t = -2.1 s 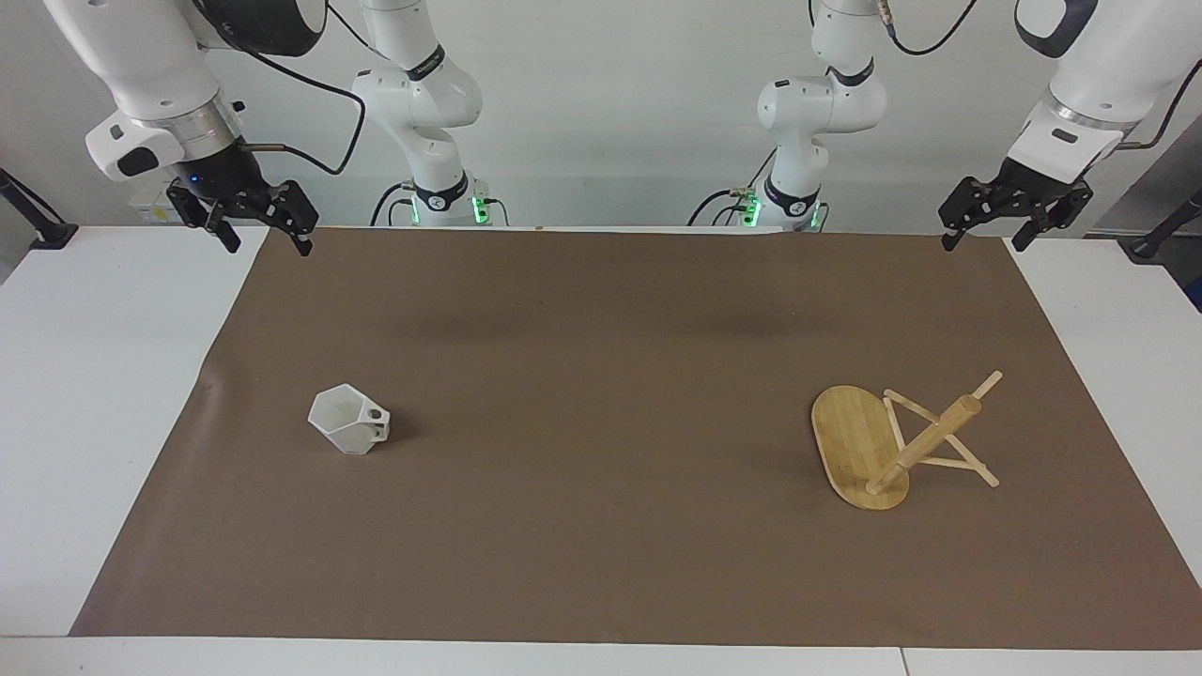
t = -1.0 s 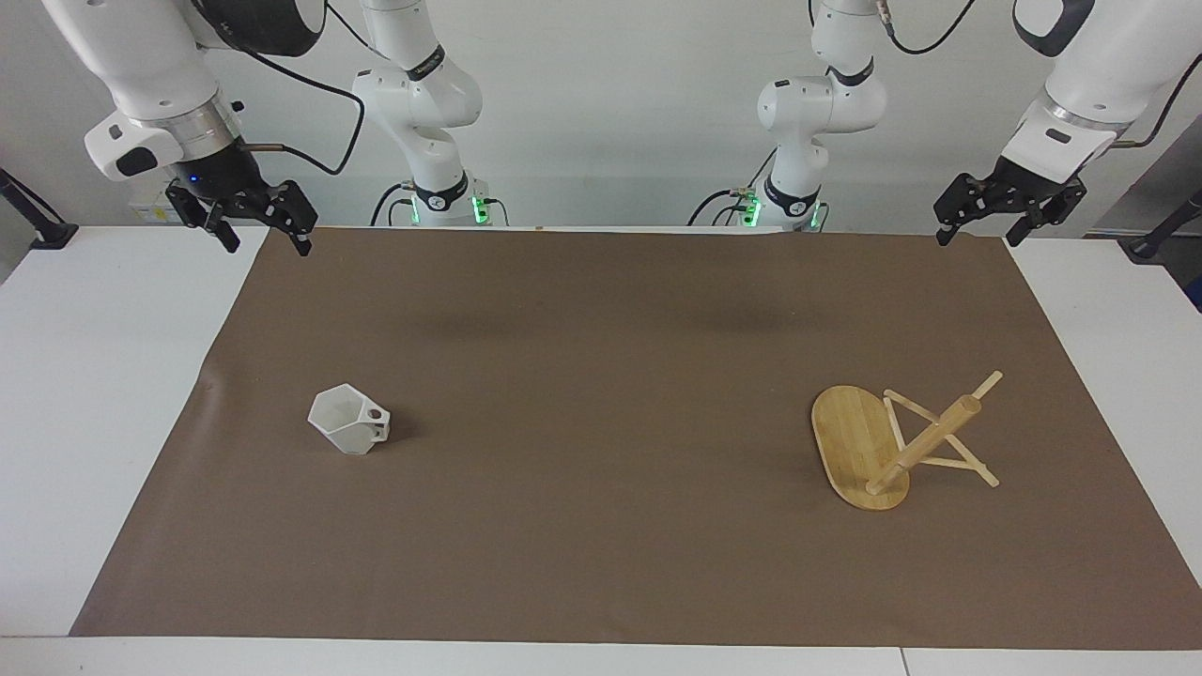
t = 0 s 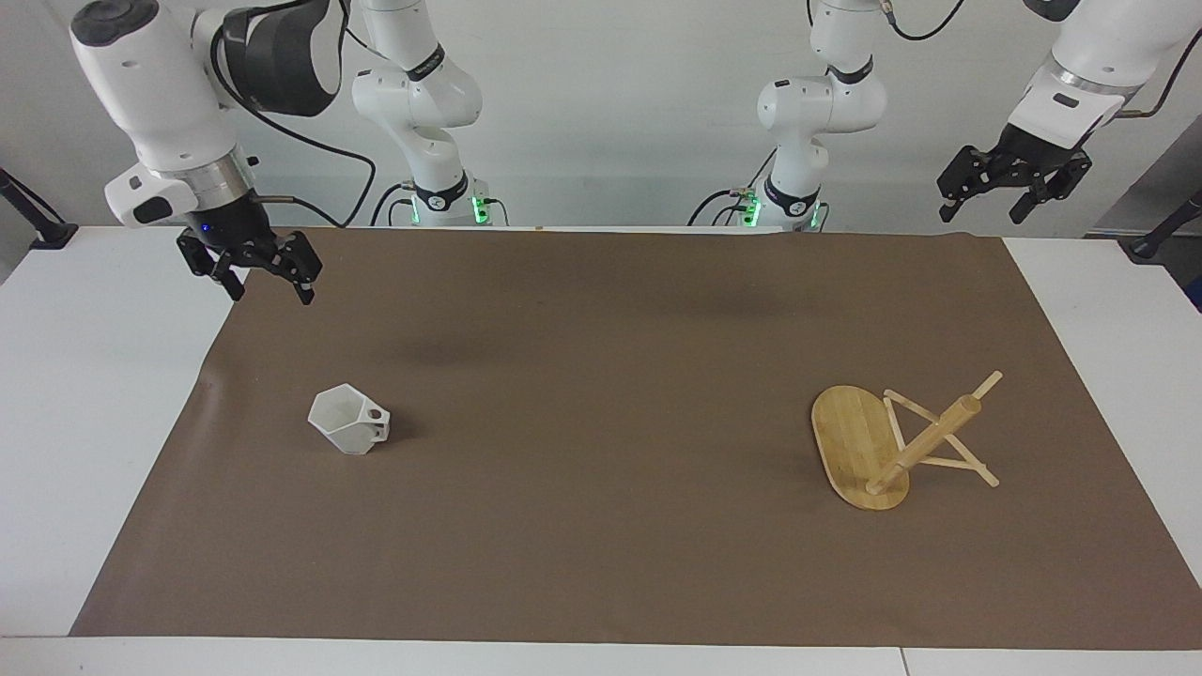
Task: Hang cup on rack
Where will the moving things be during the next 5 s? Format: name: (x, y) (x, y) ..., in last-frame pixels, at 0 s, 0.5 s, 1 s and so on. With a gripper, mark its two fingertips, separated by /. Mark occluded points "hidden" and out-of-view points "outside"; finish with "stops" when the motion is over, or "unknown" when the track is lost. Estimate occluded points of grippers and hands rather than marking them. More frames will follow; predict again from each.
white hexagonal cup: (349, 419) (349, 419) (349, 419) (349, 419) (349, 419) (349, 419) (348, 420) (351, 402) (404, 356) (516, 306) (567, 273)
robot's left gripper: (949, 216)/(1015, 216) (949, 216)/(1015, 216) (949, 216)/(1015, 216) (949, 216)/(1015, 216) (949, 216)/(1015, 216) (943, 213)/(1009, 214) (941, 211)/(1009, 212) (942, 211)/(1009, 212) (944, 211)/(1011, 212) (954, 197)/(1022, 197) (920, 206)/(987, 220)
robot's right gripper: (252, 329)/(315, 333) (266, 387)/(327, 388) (282, 409)/(341, 409) (290, 413)/(347, 413) (298, 422)/(343, 422) (313, 424)/(325, 424) (315, 424)/(318, 424) (317, 407)/(320, 407) (372, 362)/(375, 361) (480, 316)/(483, 314) (568, 265)/(570, 263)

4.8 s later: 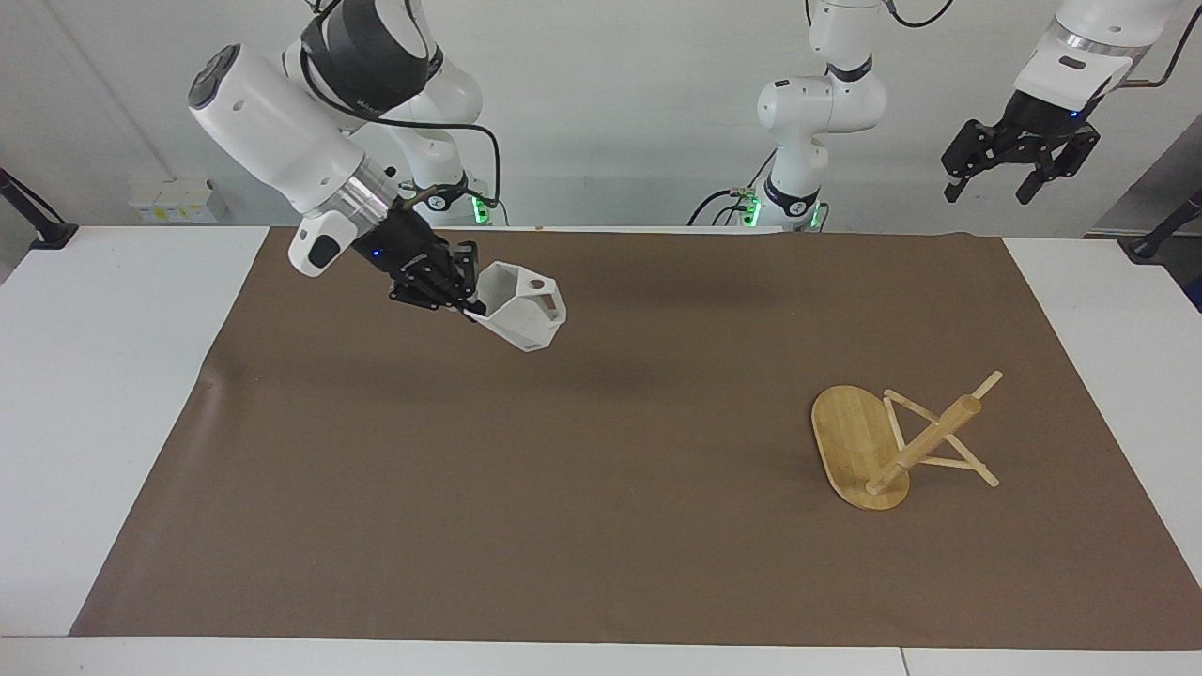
white hexagonal cup: (516, 306) (637, 227) (686, 213) (719, 206) (734, 205) (738, 208) stops
robot's left gripper: (941, 201)/(1010, 205) (880, 220)/(943, 246) (800, 232)/(852, 273) (760, 218)/(798, 265) (753, 213)/(782, 265) (758, 223)/(786, 276) (758, 217)/(783, 272) (758, 208)/(783, 264) (747, 212)/(774, 269) (730, 209)/(754, 267) (730, 208)/(752, 265)
robot's right gripper: (540, 284)/(543, 282) (605, 244)/(607, 241) (667, 225)/(670, 223) (691, 221)/(694, 219) (691, 222)/(694, 220) (697, 224)/(700, 223) stops

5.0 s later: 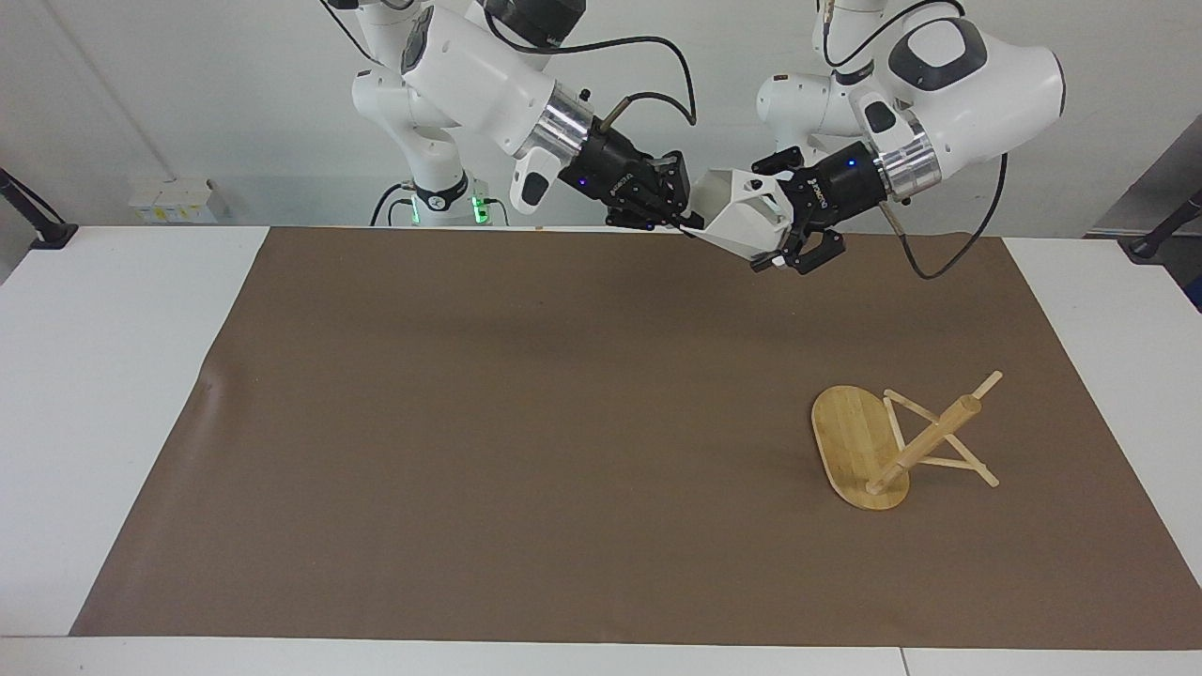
white hexagonal cup: (744, 214) (744, 211) (744, 208) (745, 207) (769, 214) (783, 250) (807, 324) (816, 362) (829, 381) (844, 393) (847, 395)
robot's left gripper: (730, 208)/(752, 264) (731, 217)/(748, 259) (732, 216)/(748, 259) (738, 212)/(753, 255) (764, 223)/(778, 264) (795, 272)/(819, 308) (801, 310)/(836, 339) (807, 349)/(845, 376) (818, 365)/(858, 390) (831, 378)/(875, 402) (831, 385)/(875, 407)
robot's right gripper: (698, 229)/(701, 227) (699, 228)/(702, 226) (700, 228)/(703, 226) (681, 237)/(716, 214) (669, 238)/(718, 204) (643, 264)/(699, 225) (597, 296)/(659, 264) (494, 341)/(557, 320) (380, 372)/(445, 355) (274, 379)/(345, 368) (221, 344)/(291, 340)

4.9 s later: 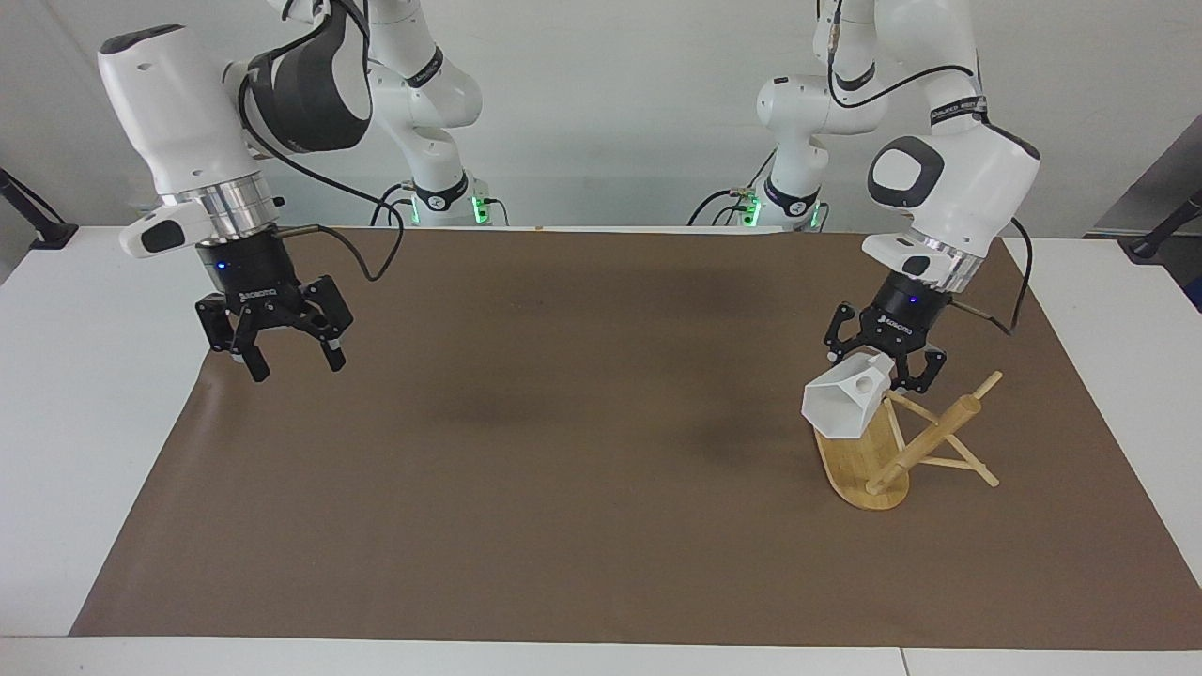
white hexagonal cup: (847, 394) (849, 402) (862, 407) (875, 411) (889, 417) (895, 438) stops
robot's left gripper: (831, 385)/(876, 407) (830, 385)/(874, 407) (832, 389)/(875, 406) (846, 398)/(886, 409) (844, 400)/(881, 407) (835, 391)/(884, 401) (860, 367)/(915, 379) (866, 299)/(925, 311) (843, 264)/(905, 272) (860, 254)/(926, 262) (868, 248)/(936, 256)
robot's right gripper: (227, 350)/(296, 345) (224, 313)/(295, 312) (235, 287)/(305, 287) (240, 281)/(308, 283) (243, 279)/(310, 282) (251, 280)/(317, 281) (251, 280)/(317, 281) (248, 280)/(313, 281) (235, 282)/(302, 285) stops

